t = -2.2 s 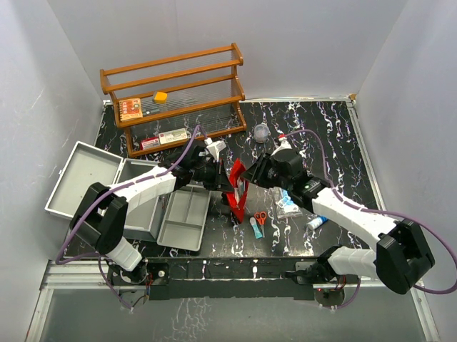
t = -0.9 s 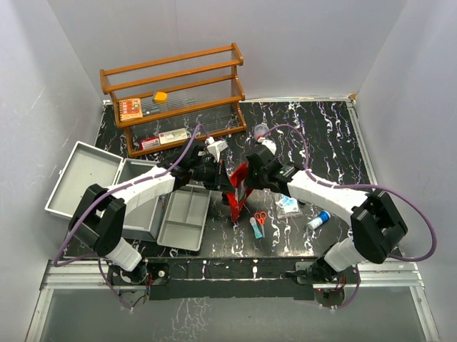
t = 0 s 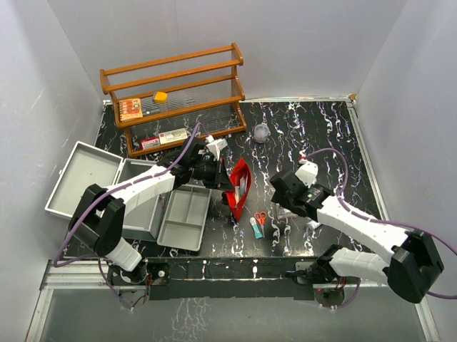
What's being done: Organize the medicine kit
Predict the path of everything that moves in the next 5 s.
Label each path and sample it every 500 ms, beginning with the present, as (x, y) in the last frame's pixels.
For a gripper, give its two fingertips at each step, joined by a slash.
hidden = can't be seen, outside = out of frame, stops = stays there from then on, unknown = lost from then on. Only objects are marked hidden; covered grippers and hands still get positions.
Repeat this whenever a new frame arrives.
clear bag of blue-white wipes: (287, 202) (287, 202) (284, 198) (283, 195) (279, 189) (273, 196) (273, 197) (271, 196) (272, 177) (257, 172) (243, 169)
robot's right gripper: (279, 196)/(291, 202) (282, 202)/(296, 205) (279, 203)/(292, 205) (281, 201)/(283, 202) (279, 192)/(281, 192) (275, 196)/(288, 198) (273, 197)/(285, 199) (276, 197)/(278, 197) (278, 178)/(279, 179) (264, 173)/(266, 173) (247, 168)/(248, 168)

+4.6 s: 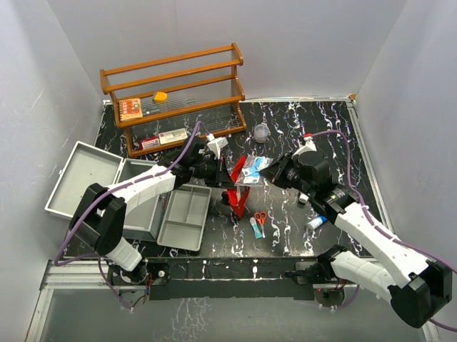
clear bag of blue-white wipes: (253, 171) (239, 168) (242, 172) (245, 176) (245, 177) (244, 177) (245, 178) (247, 180) (244, 179) (242, 178) (239, 175)
robot's right gripper: (261, 171)/(262, 171) (246, 169)/(247, 170) (245, 175)/(246, 176) (248, 181)/(249, 181) (248, 181)/(252, 183) (249, 185)/(253, 186) (245, 190)/(247, 191) (244, 190)/(245, 191) (247, 179)/(254, 181) (250, 174)/(253, 174) (238, 173)/(240, 174)

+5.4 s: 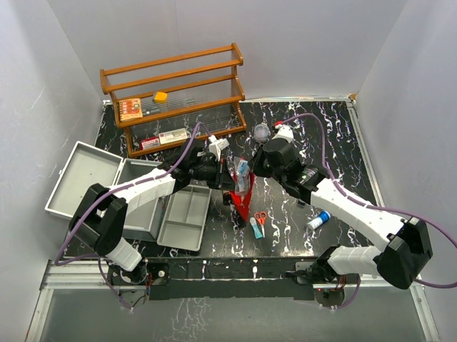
clear bag of blue-white wipes: (241, 176) (239, 180) (241, 186) (243, 189) (244, 190) (245, 191) (245, 189) (246, 188) (246, 188) (247, 185) (246, 180)
robot's right gripper: (249, 162)/(252, 163) (246, 160)/(249, 160) (240, 172)/(243, 172) (244, 174)/(248, 175) (241, 183)/(247, 183) (242, 185)/(244, 185) (241, 180)/(243, 181) (244, 181)/(250, 182) (244, 194)/(247, 194) (246, 193)/(248, 193) (264, 192)/(271, 193)

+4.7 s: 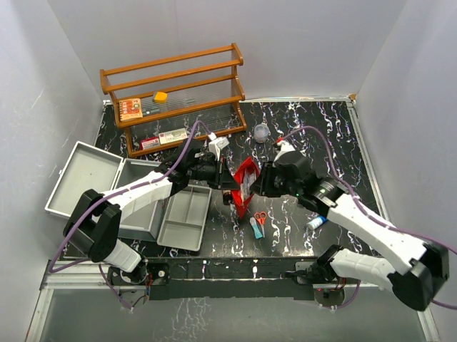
red zip pouch: (245, 186) (242, 180) (238, 173) (234, 169) (233, 167) (230, 164) (224, 160) (220, 158) (219, 160) (229, 170) (238, 184)
clear bag of blue-white wipes: (247, 184) (245, 177) (240, 170) (235, 165) (234, 163) (232, 161) (225, 157) (220, 156) (219, 157) (231, 167) (241, 182)
small teal packet: (256, 227) (256, 227) (256, 227) (256, 227) (256, 227) (256, 227) (255, 227) (255, 227) (257, 225) hidden (249, 211)
robot's left gripper: (240, 187)/(240, 187) (237, 182)/(238, 182) (232, 176)/(233, 176) (228, 172)/(229, 172) (228, 170)/(228, 170) (227, 169)/(227, 169) (219, 165)/(220, 165) (216, 163)/(217, 163) (214, 165)/(215, 165) (224, 174)/(225, 174) (233, 186)/(234, 186)
robot's right gripper: (251, 187)/(256, 187) (270, 204)/(278, 205) (260, 220)/(270, 220) (255, 229)/(263, 228) (253, 227)/(260, 226) (255, 225)/(260, 225) (252, 227)/(258, 226) (252, 226)/(257, 225) (255, 219)/(259, 219) (256, 198)/(261, 199) (252, 183)/(257, 183)

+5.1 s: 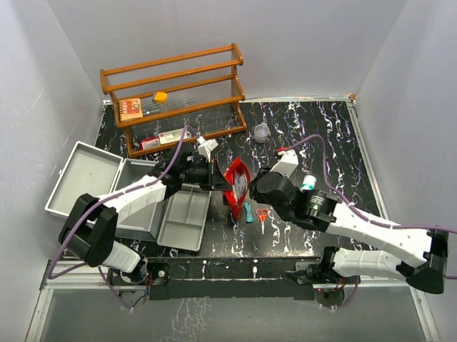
red zip pouch: (237, 187) (230, 174) (212, 161) (210, 160) (218, 163) (238, 181) (236, 191) stops
clear bag of blue-white wipes: (240, 184) (231, 171) (212, 158) (211, 157) (219, 162) (241, 178) (239, 189) stops
small teal packet: (248, 212) (248, 212) (248, 212) (248, 212) hidden (253, 187) (251, 202) (251, 202) (251, 202) (252, 201) (256, 191)
robot's left gripper: (231, 187)/(232, 187) (225, 177)/(226, 177) (209, 166)/(210, 166) (208, 166)/(209, 166) (213, 169)/(214, 169) (233, 182)/(233, 182) (232, 192)/(232, 192) stops
robot's right gripper: (249, 184)/(255, 185) (251, 205)/(260, 206) (245, 212)/(254, 212) (247, 212)/(251, 211) (251, 199)/(254, 200) (256, 178)/(260, 179) (246, 183)/(251, 184) (255, 198)/(262, 200) (249, 200)/(257, 202) (253, 200)/(256, 201) (258, 189)/(260, 190)

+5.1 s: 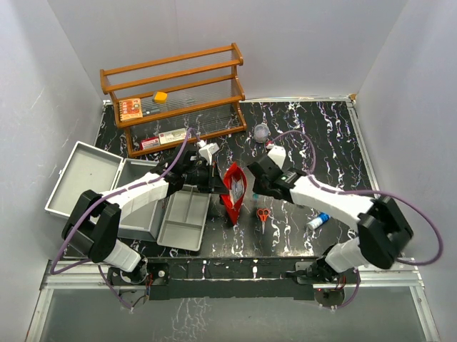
small teal packet: (256, 190) (240, 181) (236, 188) stops
robot's right gripper: (258, 187)/(260, 187) (238, 177)/(241, 177) (233, 185)/(239, 185) (234, 187)/(237, 187) (236, 187)/(240, 188) (258, 192)/(266, 194) (267, 211)/(274, 211) (268, 213)/(273, 213) (267, 211)/(271, 212) (267, 210)/(269, 210) (270, 203)/(271, 204)

